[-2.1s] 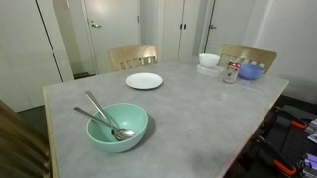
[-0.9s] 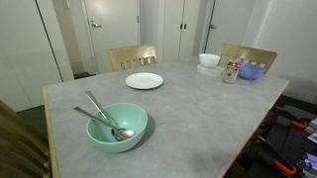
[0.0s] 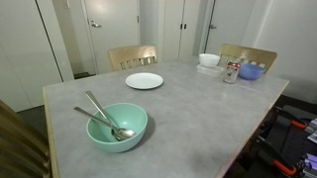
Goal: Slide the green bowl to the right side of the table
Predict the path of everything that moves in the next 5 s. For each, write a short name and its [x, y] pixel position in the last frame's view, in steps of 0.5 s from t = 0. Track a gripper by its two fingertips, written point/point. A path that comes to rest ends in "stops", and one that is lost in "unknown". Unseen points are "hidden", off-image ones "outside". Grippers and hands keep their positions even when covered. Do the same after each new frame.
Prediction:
gripper: outside outside [254, 17]/[256, 22] [249, 21]/[249, 24] [222, 34]/[211, 33] [207, 56]/[203, 63] [182, 71]/[178, 84] [176, 76]/[171, 89] [158, 92]/[155, 106] [140, 101]/[137, 116] [129, 107]/[126, 122]

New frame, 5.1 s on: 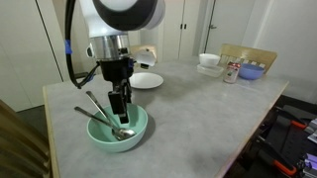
green bowl: [117, 127] [118, 127] [119, 121] [132, 106] [158, 90] [173, 81] [178, 76] [181, 72] [181, 72] [178, 71] [173, 71]
gripper: [128, 108]/[125, 122] [127, 108]/[125, 113] [128, 106]/[128, 107] [139, 95]/[138, 96] [166, 82]/[166, 82] [188, 76]/[187, 76] [193, 75]/[193, 75] [193, 74]/[192, 74] [192, 73]/[191, 73] [192, 73]/[191, 72] [184, 73]/[183, 73]

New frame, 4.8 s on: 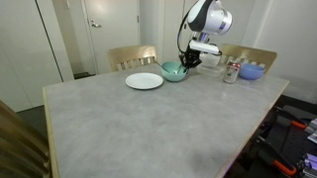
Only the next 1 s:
gripper: [186, 73]/[185, 73] [184, 72]/[183, 72] [188, 71]/[180, 70]

